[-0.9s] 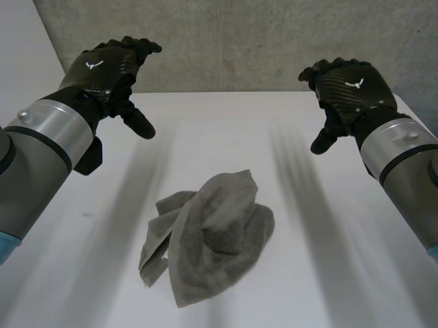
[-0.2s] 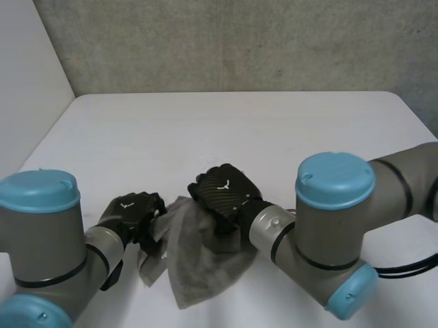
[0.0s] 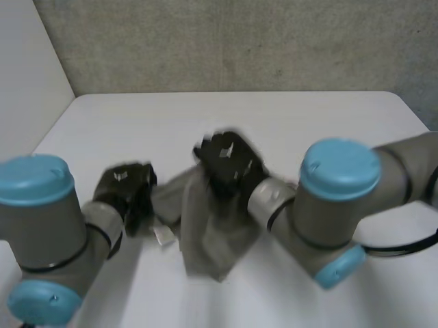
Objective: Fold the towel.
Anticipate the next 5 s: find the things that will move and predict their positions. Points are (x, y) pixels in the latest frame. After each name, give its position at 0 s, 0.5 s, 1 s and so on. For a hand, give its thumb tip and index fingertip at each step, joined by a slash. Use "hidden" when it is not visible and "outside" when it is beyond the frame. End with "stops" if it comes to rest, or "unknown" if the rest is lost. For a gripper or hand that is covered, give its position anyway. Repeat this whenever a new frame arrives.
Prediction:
gray towel: (204, 216) (219, 187) (225, 195) (222, 198) (219, 190) (216, 185) (207, 84) (226, 147) (235, 163) (240, 158) (241, 164)
left robot hand: (147, 213)/(153, 184) (136, 188)/(142, 163) (143, 201)/(153, 177) (146, 227)/(159, 198) (131, 171)/(143, 149) (121, 142)/(130, 124) (98, 37)/(107, 25) (130, 139)/(138, 126) (136, 171)/(144, 158) (132, 167)/(140, 154) (126, 149)/(133, 133)
right robot hand: (212, 184)/(198, 156) (295, 165)/(286, 143) (326, 169)/(310, 121) (300, 182)/(280, 133) (282, 186)/(258, 142) (267, 187)/(252, 154) (328, 46)/(323, 32) (318, 159)/(309, 133) (341, 180)/(335, 158) (368, 161)/(365, 145) (353, 140)/(348, 126)

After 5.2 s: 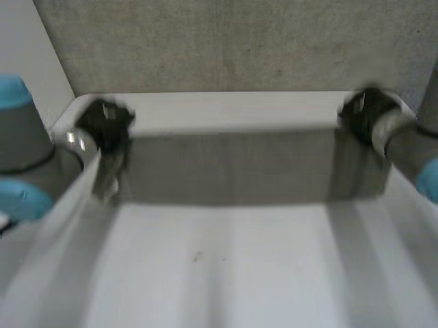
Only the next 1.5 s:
gray towel: (242, 166) (243, 177) (244, 187) (245, 198)
left robot hand: (123, 142)/(131, 125) (126, 155)/(133, 139) (128, 167)/(136, 153) (131, 180)/(139, 167)
right robot hand: (348, 131)/(341, 119) (350, 148)/(344, 137) (353, 165)/(346, 155) (356, 182)/(349, 173)

